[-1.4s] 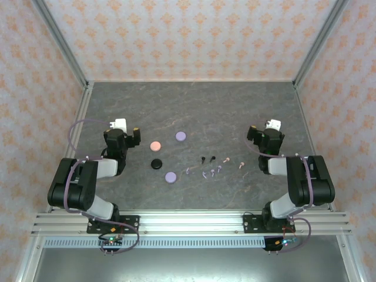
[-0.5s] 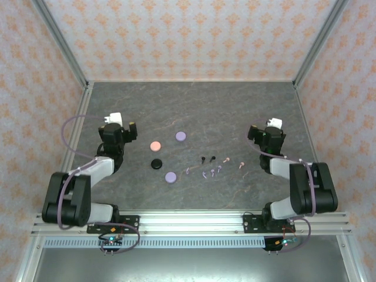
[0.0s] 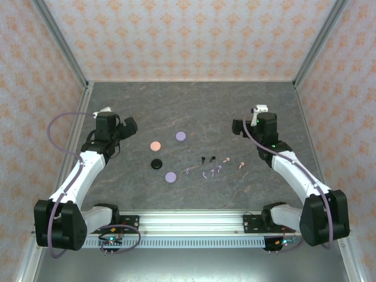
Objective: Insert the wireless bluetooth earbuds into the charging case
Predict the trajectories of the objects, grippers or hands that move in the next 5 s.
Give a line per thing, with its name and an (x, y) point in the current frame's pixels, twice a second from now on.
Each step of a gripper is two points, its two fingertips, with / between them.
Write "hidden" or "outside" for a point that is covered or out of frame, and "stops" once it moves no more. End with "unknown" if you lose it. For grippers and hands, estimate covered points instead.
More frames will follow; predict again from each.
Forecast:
robot's left gripper: (111, 131)/(130, 122) (122, 149)/(139, 137) (124, 149)/(141, 138) (126, 149)/(142, 138) (127, 148)/(143, 138) (126, 145)/(143, 135) (139, 136)/(153, 129) (157, 137)/(167, 135) (169, 138)/(176, 138) (174, 141)/(180, 141) (176, 141)/(180, 141)
robot's right gripper: (238, 121)/(258, 121) (195, 134)/(215, 128) (177, 140)/(194, 135) (174, 138)/(188, 134) (176, 139)/(186, 136) (180, 140)/(188, 138) (183, 134)/(190, 129) (180, 143)/(186, 135) (180, 143)/(186, 134) (177, 144)/(183, 135) (177, 144)/(183, 135)

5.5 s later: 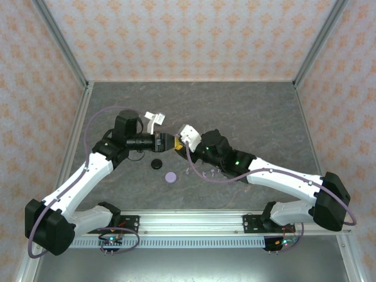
purple charging case: (179, 137) (178, 135) (177, 134) (176, 133) (176, 133) (180, 136) (180, 136) (183, 133) stops
purple earbud: (219, 169) (219, 169) (219, 169) (219, 169) (219, 169) (219, 169) (219, 169) (219, 169) (218, 167) (217, 165) (215, 160)
robot's left gripper: (177, 142)/(180, 142) (177, 139)/(178, 139) (173, 137)/(174, 137) (174, 136)/(176, 137) (174, 136)/(175, 136) (177, 138)/(178, 139) (177, 139)/(178, 141) (180, 136)/(181, 138) (180, 136)/(181, 138) (180, 137)/(182, 139) (181, 133)/(182, 135)
robot's right gripper: (176, 144)/(182, 135) (173, 150)/(187, 132) (190, 137)/(205, 126) (183, 131)/(195, 123) (181, 127)/(194, 120) (187, 121)/(200, 117) (213, 131)/(225, 134) (216, 159)/(226, 160) (218, 165)/(226, 166) (218, 166)/(223, 167) (217, 155)/(221, 155)

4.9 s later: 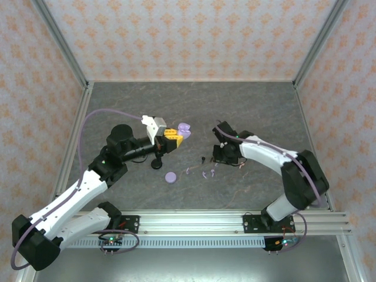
purple charging case: (184, 132) (190, 131) (196, 131) (197, 132) (197, 132) (197, 132) (192, 133) (180, 137) (175, 140) stops
purple earbud: (216, 164) (211, 143) (207, 126) hidden hidden hidden hidden (183, 136) (177, 139) stops
robot's left gripper: (181, 135)/(182, 136) (187, 133)/(189, 135) (193, 134)/(194, 136) (193, 134)/(195, 136) (194, 134)/(195, 136) (194, 134)/(195, 136) (192, 133)/(193, 135) (176, 142)/(177, 144) (172, 144)/(174, 146) stops
robot's right gripper: (217, 160)/(221, 160) (217, 129)/(221, 130) (206, 121)/(210, 122) (203, 125)/(207, 125) (201, 126)/(204, 126) (198, 127)/(203, 127) (203, 122)/(212, 123) (215, 150)/(223, 151) (211, 168)/(218, 168) (210, 171)/(216, 170) (210, 171)/(215, 170)

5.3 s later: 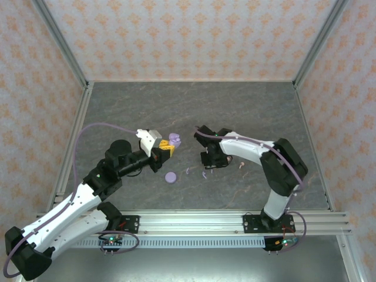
purple charging case: (174, 140) (182, 135) (188, 132) (188, 132) (188, 132) (188, 132) (188, 130) (188, 128) (187, 129) (187, 128) (185, 125)
purple earbud: (177, 140) (185, 134) (190, 132) hidden hidden hidden hidden (191, 126) hidden hidden hidden
purple earbud: (211, 170) hidden hidden hidden hidden hidden hidden (186, 126) hidden hidden hidden
robot's left gripper: (172, 145)/(173, 146) (179, 139)/(181, 140) (185, 136)/(187, 137) (185, 135)/(187, 137) (185, 135)/(187, 137) (185, 135)/(186, 137) (185, 135)/(187, 136) stops
robot's right gripper: (210, 167)/(213, 166) (201, 134)/(205, 133) (194, 125)/(197, 124) (188, 123)/(191, 122) (187, 124)/(190, 123) (188, 127)/(190, 125) (186, 128)/(192, 125) (199, 114)/(212, 111) (182, 123)/(192, 122) (184, 121)/(191, 119) (192, 120)/(203, 117)

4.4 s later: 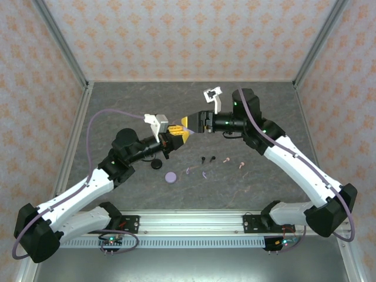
robot's left gripper: (187, 130)/(188, 132) (186, 132)/(188, 133) (182, 125)/(184, 125) (180, 124)/(182, 124) (178, 131)/(186, 130) (168, 120)/(180, 119) (138, 120)/(153, 116) (125, 130)/(139, 123) (125, 131)/(139, 124) (125, 132)/(139, 125) (130, 130)/(143, 125)
robot's right gripper: (182, 122)/(190, 120) (190, 121)/(199, 117) (214, 116)/(231, 117) (218, 123)/(235, 124) (218, 126)/(237, 127) (213, 136)/(234, 134) (179, 163)/(197, 152) (170, 179)/(183, 166) (170, 183)/(179, 172) (170, 183)/(176, 175) (169, 175)/(176, 168)

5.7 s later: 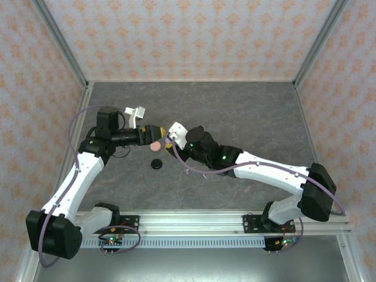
purple charging case: (169, 139) (170, 138) (170, 135) (170, 129) (172, 125) (175, 125) (175, 124) (175, 124) (174, 127) (170, 134) (167, 139)
robot's left gripper: (157, 134)/(165, 132) (166, 139)/(170, 138) (168, 141)/(170, 140) (165, 133)/(167, 134) (170, 127)/(171, 129) (172, 128)/(174, 129) (172, 127)/(174, 128) (173, 128)/(174, 129) (172, 130)/(173, 131) (168, 138)/(169, 139) (164, 144)/(165, 145)
robot's right gripper: (169, 143)/(176, 135) (169, 142)/(175, 133) (168, 143)/(175, 134) (172, 145)/(188, 127) (182, 130)/(195, 120) (177, 122)/(187, 115) (179, 120)/(189, 114) (179, 115)/(188, 110) (193, 119)/(205, 117) (201, 153)/(212, 152) (198, 168)/(208, 166)

